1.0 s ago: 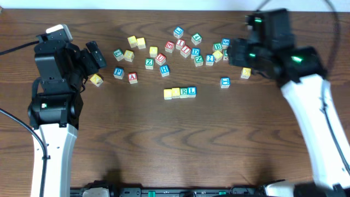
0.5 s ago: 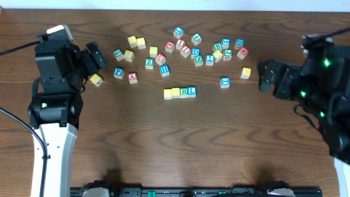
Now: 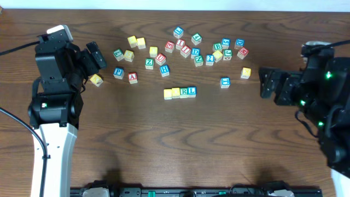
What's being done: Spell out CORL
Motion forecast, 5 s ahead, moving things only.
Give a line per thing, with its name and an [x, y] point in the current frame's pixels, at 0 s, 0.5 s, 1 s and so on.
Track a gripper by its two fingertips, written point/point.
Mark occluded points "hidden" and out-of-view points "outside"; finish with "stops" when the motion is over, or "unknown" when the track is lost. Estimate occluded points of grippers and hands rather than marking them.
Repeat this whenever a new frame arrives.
robot's left gripper: [65, 54]/[95, 45] [64, 54]/[95, 45] [64, 54]/[95, 45] [64, 54]/[95, 45] [64, 54]/[95, 45] [61, 58]/[93, 48] [64, 100]/[94, 89] [72, 111]/[103, 105] [76, 115]/[107, 110] stops
robot's right gripper: [260, 67]/[296, 69] [261, 95]/[293, 96] [257, 110]/[286, 112] stops

